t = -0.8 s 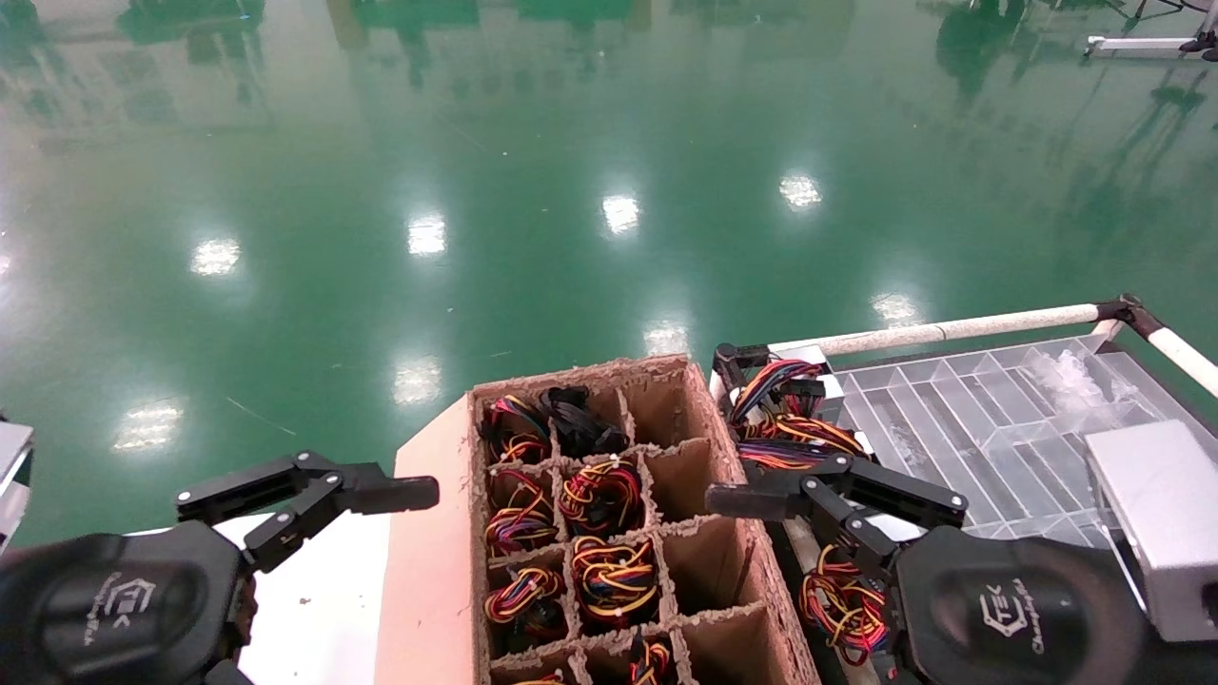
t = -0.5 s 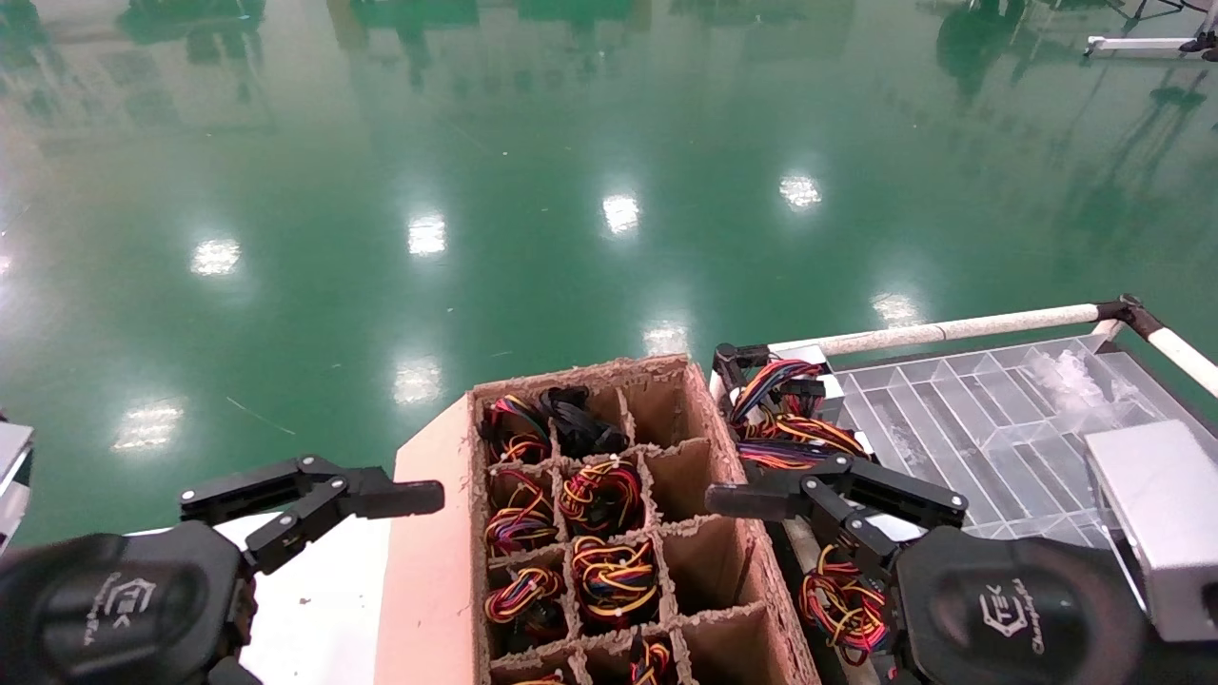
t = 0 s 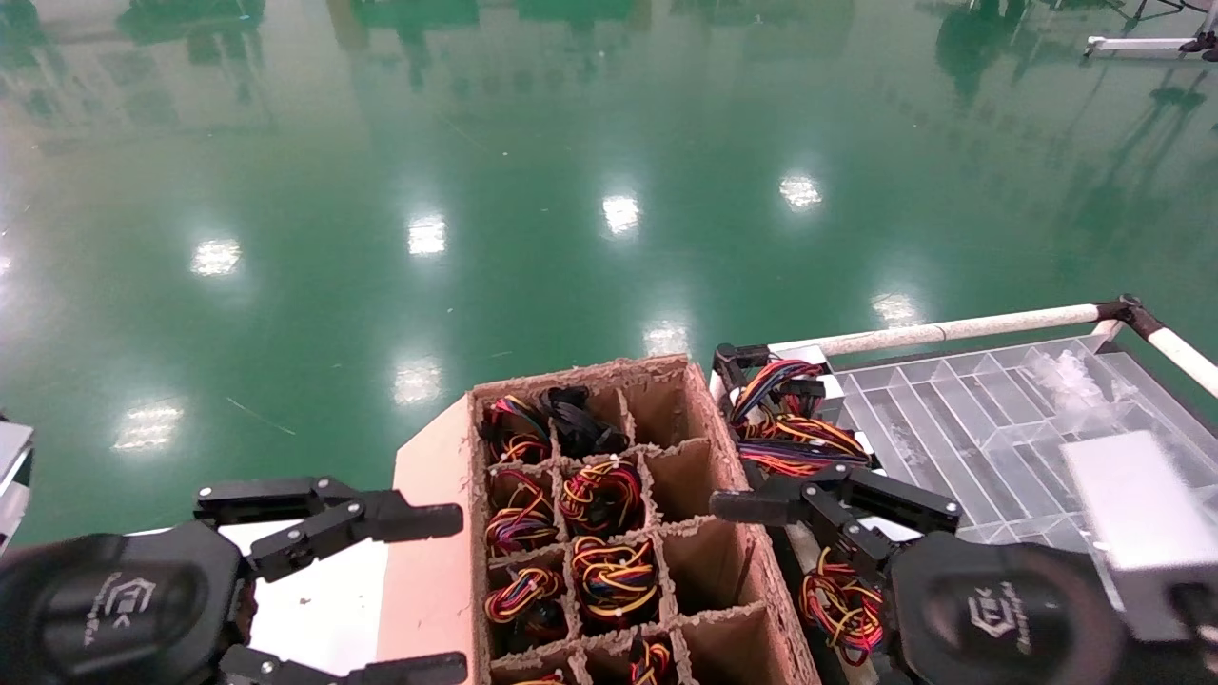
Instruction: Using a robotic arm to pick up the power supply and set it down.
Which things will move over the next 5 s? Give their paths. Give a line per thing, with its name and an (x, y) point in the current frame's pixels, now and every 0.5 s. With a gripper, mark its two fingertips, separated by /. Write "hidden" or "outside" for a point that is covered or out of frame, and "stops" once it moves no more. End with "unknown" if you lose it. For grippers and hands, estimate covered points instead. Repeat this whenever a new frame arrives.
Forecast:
gray power supply with colored cables: (649, 666) (649, 666) (649, 666) (649, 671) (649, 675) (648, 671) (658, 557) (710, 383) (789, 237) (875, 247) (884, 293)
robot's left gripper: (449, 671)/(451, 511) (468, 615)/(467, 550) (471, 590)/(470, 572) (471, 586)/(471, 576) (471, 589)/(470, 573) (466, 622)/(466, 545) (447, 677)/(448, 508) outside/(435, 493) stops
robot's right gripper: outside/(717, 557) outside/(689, 618) outside/(661, 638) outside/(649, 641) outside/(649, 673) (645, 664)/(648, 648) (665, 434)/(670, 422) (725, 151)/(731, 141) (824, 61)/(831, 54) (915, 96)/(924, 91) (915, 176)/(923, 172)

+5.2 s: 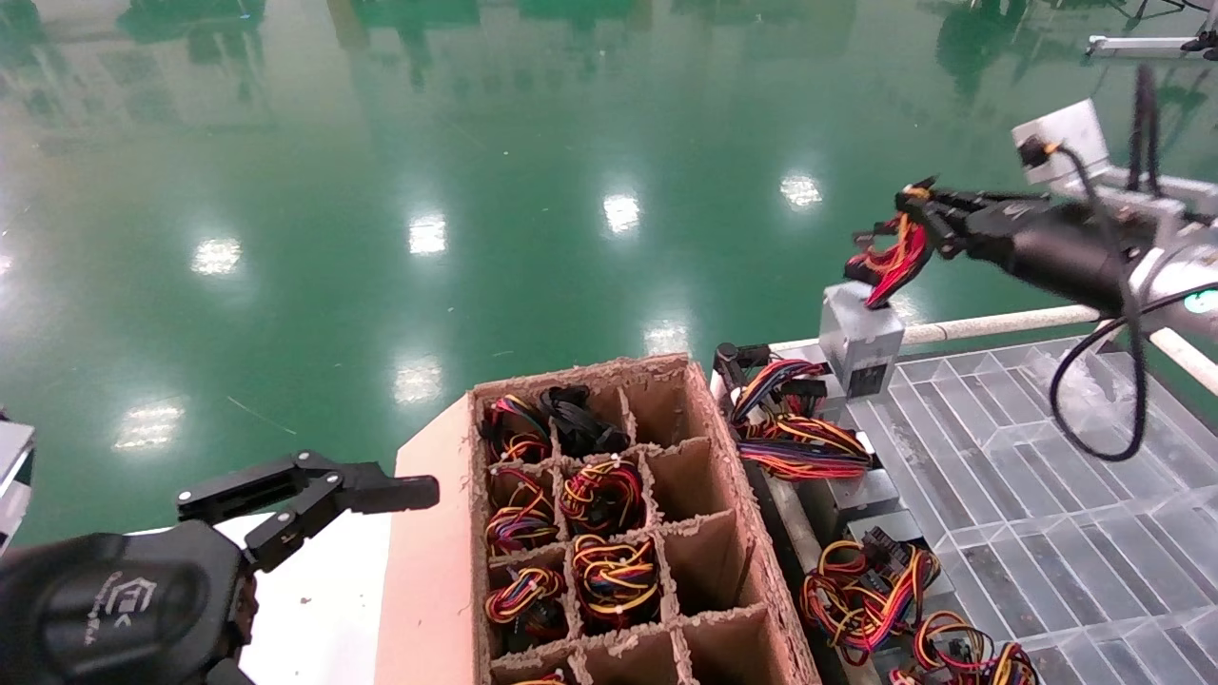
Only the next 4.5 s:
gray power supply with colored cables: (870, 310) (853, 352) (881, 369) (881, 365) (875, 364) (875, 366) stops
robot's right gripper: (899, 199)/(906, 195) (877, 243)/(884, 241) (913, 274)/(920, 272) (920, 262)/(928, 260) (914, 258)/(921, 256) (913, 261)/(924, 259) (884, 238)/(914, 230) (854, 223)/(907, 201) (816, 251)/(872, 209) (761, 362)/(802, 287)

